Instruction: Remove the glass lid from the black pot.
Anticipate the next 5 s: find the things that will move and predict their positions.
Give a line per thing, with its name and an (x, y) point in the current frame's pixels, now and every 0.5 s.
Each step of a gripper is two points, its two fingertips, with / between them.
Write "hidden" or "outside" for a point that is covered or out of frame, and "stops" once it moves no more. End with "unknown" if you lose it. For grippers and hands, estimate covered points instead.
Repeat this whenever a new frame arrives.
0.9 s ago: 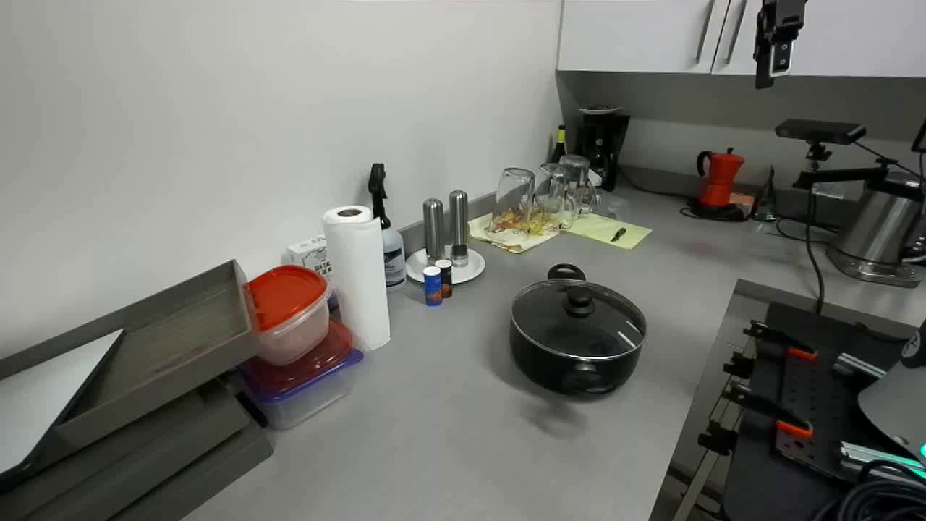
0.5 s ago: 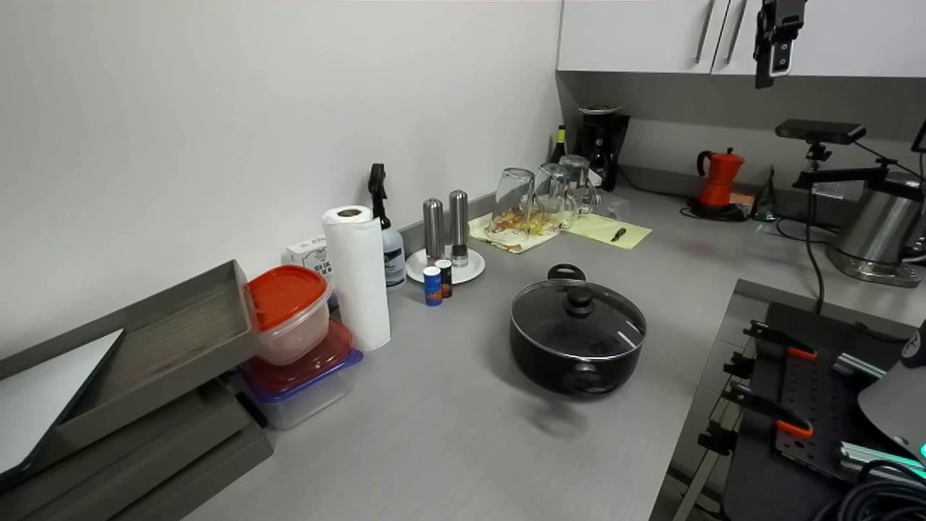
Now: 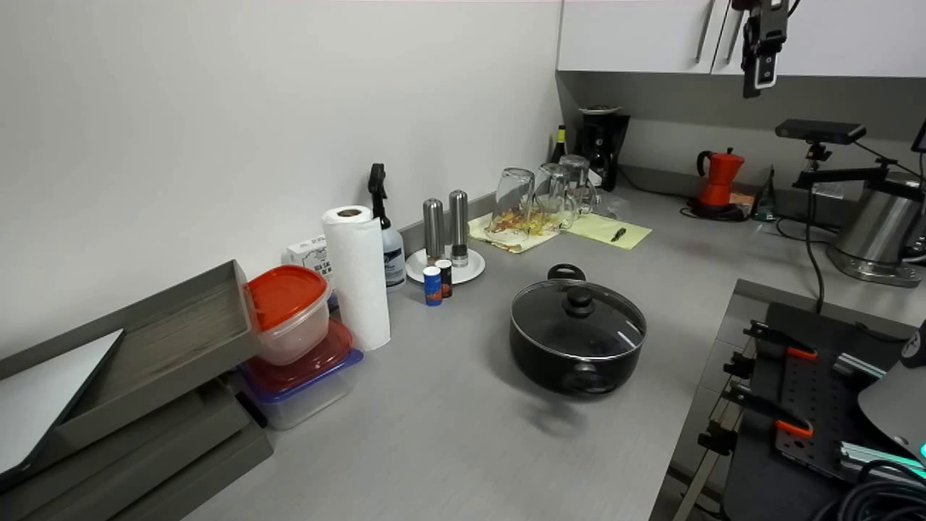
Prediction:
glass lid with black knob: (579, 318) (579, 318) (579, 318) (579, 318) (579, 318) (579, 318) (579, 318) (579, 318) (576, 318) (574, 303) (583, 284)
gripper: (751, 97)/(761, 91) (696, 138)/(701, 141) (639, 186)/(642, 198) (602, 227)/(599, 244) (589, 256)/(584, 275) (584, 273)/(580, 293) (585, 284)/(582, 305) (585, 291)/(583, 309) (582, 295)/(580, 306) (580, 283)/(578, 294) (585, 260)/(584, 271)

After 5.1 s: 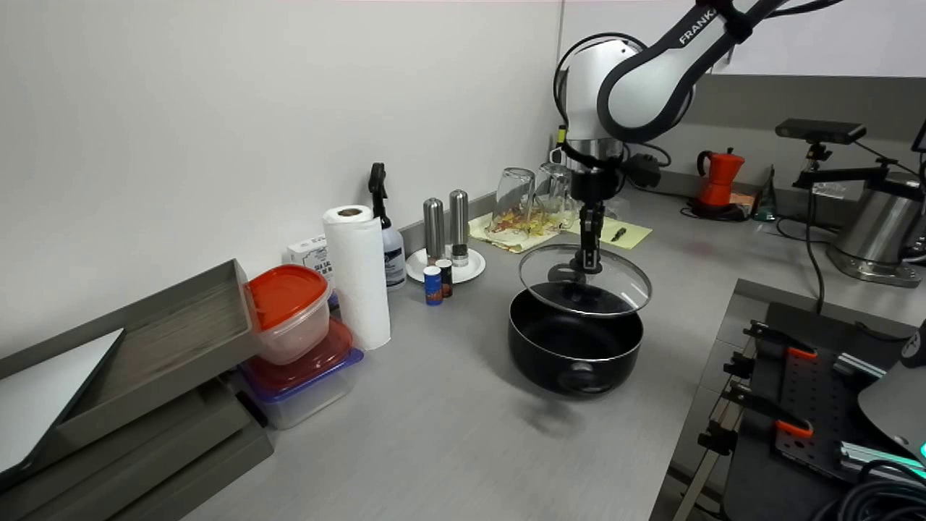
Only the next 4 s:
glass lid with black knob: (586, 279) (616, 259) (639, 254) (641, 265) (635, 281) (628, 297) stops
gripper: (592, 257)/(589, 267) (624, 239)/(617, 246) (654, 234)/(642, 237) (651, 254)/(638, 257) (641, 274)/(627, 278) (635, 284)/(621, 288) (634, 282)/(616, 287) (636, 276)/(609, 283) (633, 264)/(606, 271)

